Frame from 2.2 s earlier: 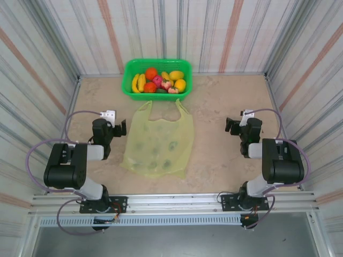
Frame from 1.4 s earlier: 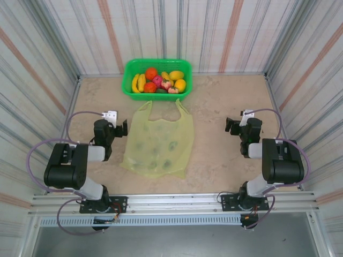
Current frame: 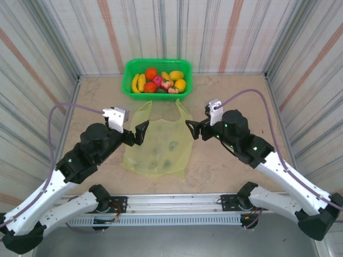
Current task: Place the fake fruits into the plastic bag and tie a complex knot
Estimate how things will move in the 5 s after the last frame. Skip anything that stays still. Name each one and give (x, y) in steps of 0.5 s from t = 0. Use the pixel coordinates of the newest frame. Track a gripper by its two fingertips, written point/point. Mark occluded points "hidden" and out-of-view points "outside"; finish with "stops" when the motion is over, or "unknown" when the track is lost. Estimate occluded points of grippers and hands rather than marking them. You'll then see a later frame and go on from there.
yellow-green plastic bag: (159, 143) (159, 143) (159, 143) (166, 129) (173, 116) (178, 107) (182, 112) (184, 122) (182, 122) stops
robot's left gripper: (128, 114)/(148, 122) (114, 135)/(133, 132) (117, 130)/(137, 130) (113, 129)/(132, 128) (114, 127)/(132, 125) (115, 116)/(133, 112) (125, 120)/(141, 117) (142, 118)/(155, 118) (136, 122)/(150, 125) (140, 134)/(152, 141) (145, 131)/(153, 135)
robot's right gripper: (187, 122)/(205, 113) (188, 124)/(205, 126) (177, 112)/(189, 110) (178, 114)/(178, 114) (175, 81)/(175, 81) (178, 68)/(179, 68) (181, 138)/(181, 138) (180, 141)/(180, 141) (183, 137)/(183, 137) stops

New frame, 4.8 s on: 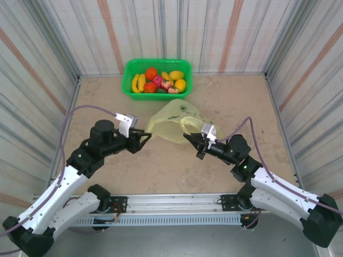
yellow-green plastic bag: (180, 122) (179, 122) (176, 122) (175, 121) (168, 122) (161, 123) (153, 125) (153, 129) (153, 133) (153, 135) (153, 136)
green plastic basket: (157, 80) (157, 80) (157, 80) (157, 80) (157, 80) (157, 80) (157, 80) (177, 83) (197, 87) (209, 90) (210, 91)
fake orange: (151, 73) (151, 73) (151, 73) (151, 73) (151, 73) (151, 73) (151, 73) (169, 78) (187, 82) (198, 85) (200, 84)
thick yellow fake banana: (141, 83) (141, 83) (141, 83) (141, 83) (141, 83) (141, 83) (141, 83) (161, 88) (180, 93) (192, 96) (192, 96)
yellow fake mango: (176, 76) (176, 76) (176, 76) (176, 76) (176, 76) (176, 76) (176, 76) (194, 78) (212, 81) (223, 83) (225, 83)
robot's left gripper: (144, 132)/(150, 135) (143, 132)/(152, 138) (144, 135)/(153, 140) (139, 128)/(148, 132) (143, 130)/(143, 130) (126, 126)/(126, 126) (123, 127)/(123, 127) (123, 126)/(123, 126) (122, 126)/(122, 126) stops
robot's right gripper: (184, 134)/(184, 134) (185, 134)/(185, 134) (185, 132)/(185, 132) (183, 133)/(183, 133) (181, 134)/(182, 131) (175, 120)/(184, 108) (182, 81)/(193, 81) (188, 87)/(199, 89) (220, 92)/(229, 95) (233, 88)/(240, 91) (228, 100)/(230, 101)

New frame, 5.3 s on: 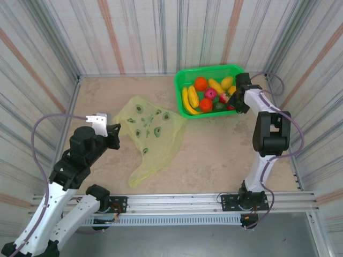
yellow-green plastic bag: (152, 136) (151, 137) (151, 136) (151, 136) (151, 136) (153, 137) (156, 138) (152, 124) (150, 111) (156, 114) (160, 120)
green plastic basket: (211, 92) (217, 102) (218, 103) (222, 104) (228, 107) stops
fake orange: (200, 84) (209, 96) (210, 97) hidden hidden hidden (217, 102) stops
thick yellow fake banana: (193, 96) (199, 105) (199, 106) (202, 109) (207, 114) stops
yellow fake mango: (227, 83) hidden (237, 100) (239, 100) (242, 101) stops
robot's left gripper: (120, 125)/(120, 125) (120, 125)/(120, 126) (118, 126)/(118, 126) (118, 125)/(118, 125) (117, 125)/(118, 125) (125, 122)/(125, 122) (129, 120)/(130, 120) (120, 122)/(120, 122) (114, 122)/(114, 122) (142, 134)/(143, 134) (146, 134)/(146, 134)
robot's right gripper: (236, 107)/(237, 108) (242, 110)/(244, 112) (184, 97)/(195, 99) (181, 107)/(186, 107) (192, 117)/(196, 117) (182, 110)/(186, 109) (135, 131)/(148, 124) (144, 115)/(156, 110) (161, 103)/(166, 101) (161, 109)/(169, 107) (163, 112)/(173, 110)

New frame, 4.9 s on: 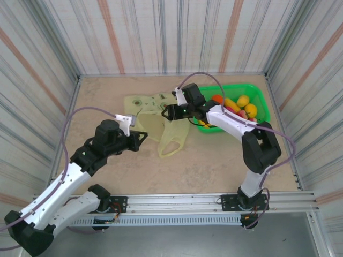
fake orange: (217, 102) (217, 102) (217, 102) (216, 102) (215, 97) (183, 116) (153, 130) (152, 126) (152, 120) stops
robot's right gripper: (163, 114)/(173, 112) (193, 103)/(205, 105) (210, 97)/(227, 100) (210, 102)/(224, 104) (212, 102)/(223, 103) (175, 115)/(184, 113) (148, 137)/(154, 132) (144, 118)/(156, 114) (144, 119)/(160, 115) (152, 127)/(155, 126) (188, 103)/(194, 104)

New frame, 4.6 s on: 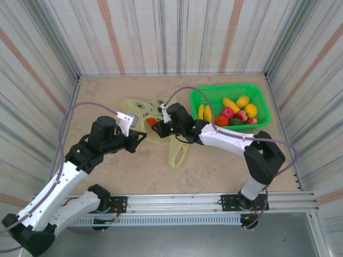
yellow-green plastic bag: (160, 123) (161, 123) (162, 124) (162, 124) (162, 124) (162, 124) (161, 124) (159, 122) (154, 119) (154, 120) (156, 121)
thick yellow fake banana: (208, 115) (208, 115) (208, 115) (208, 115) (200, 114) (187, 113) (163, 127) (149, 130) (142, 124) stops
robot's left gripper: (146, 135)/(146, 135) (148, 133)/(148, 134) (144, 131)/(145, 131) (144, 131)/(144, 131) (143, 130)/(144, 130) stops
robot's right gripper: (153, 127)/(155, 126) (197, 101)/(204, 102) (201, 109)/(211, 109) (204, 116)/(213, 115) (205, 106)/(213, 105) (190, 108)/(197, 107) (153, 136)/(157, 133) (142, 123)/(147, 121) (132, 116)/(144, 114) (142, 125)/(150, 124) (150, 126)/(157, 123)

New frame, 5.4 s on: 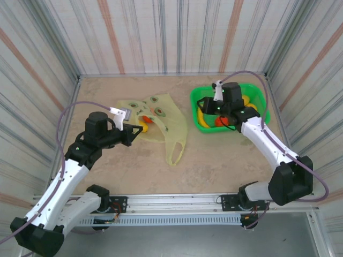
yellow fake mango: (243, 101) hidden (243, 101) (242, 98) (242, 92) (217, 96) (170, 117) (152, 130) (147, 126) (148, 127) (151, 127)
robot's right gripper: (196, 103)/(204, 104) (236, 100)/(245, 107) (242, 94)/(248, 103) (237, 99)/(243, 106) (241, 95)/(245, 101) (215, 93)/(219, 97) (170, 123)/(174, 122) (151, 138)/(156, 136) (141, 123)/(148, 123) (142, 125)/(152, 125) (148, 125)/(154, 124)

